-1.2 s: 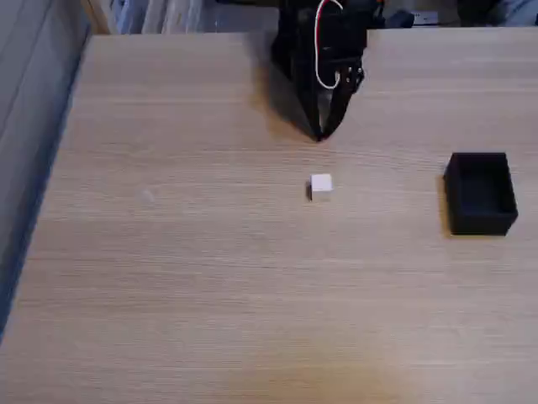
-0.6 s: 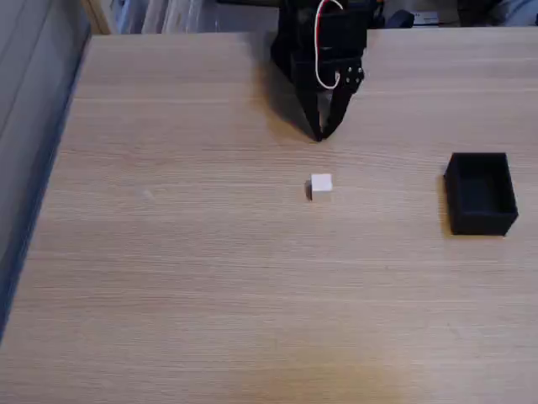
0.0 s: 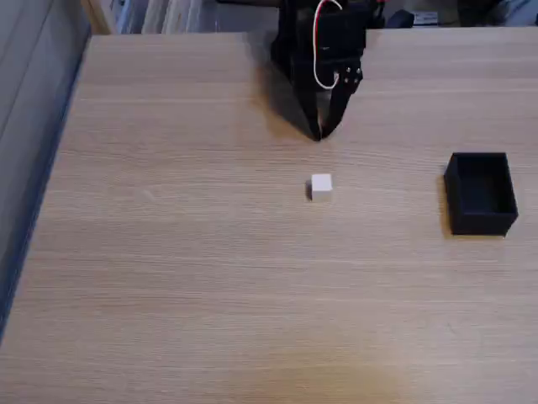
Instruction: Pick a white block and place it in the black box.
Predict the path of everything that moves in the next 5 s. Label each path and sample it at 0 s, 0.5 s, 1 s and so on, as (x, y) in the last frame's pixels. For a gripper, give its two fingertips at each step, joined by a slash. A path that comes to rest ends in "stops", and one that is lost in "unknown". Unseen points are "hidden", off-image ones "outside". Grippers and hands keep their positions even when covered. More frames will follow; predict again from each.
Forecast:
white block: (321, 188) (321, 188) (321, 188) (321, 188) (320, 187) (317, 187) (314, 186) (344, 156) (410, 124) (449, 129) (461, 152)
gripper: (322, 139)/(322, 139) (322, 139)/(322, 139) (322, 139)/(322, 139) (327, 146)/(327, 146) (317, 163)/(339, 164) (312, 184)/(344, 186) (309, 195)/(323, 195) (330, 166)/(344, 165) (398, 130)/(412, 126) (477, 140)/(491, 135) (487, 172)/(503, 167)

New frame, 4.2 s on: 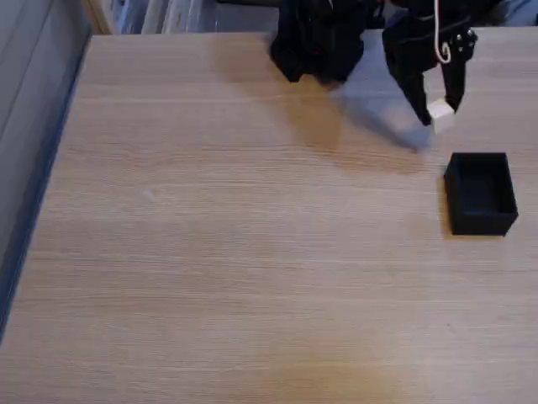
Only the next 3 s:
white block: (441, 115) (453, 138) (465, 161) (477, 183) stops
gripper: (431, 126)/(445, 121) (482, 160)/(497, 154) (491, 171)/(517, 162) (469, 170)/(475, 169) (341, 162)/(341, 162) (312, 145)/(312, 145) (314, 140)/(314, 140)

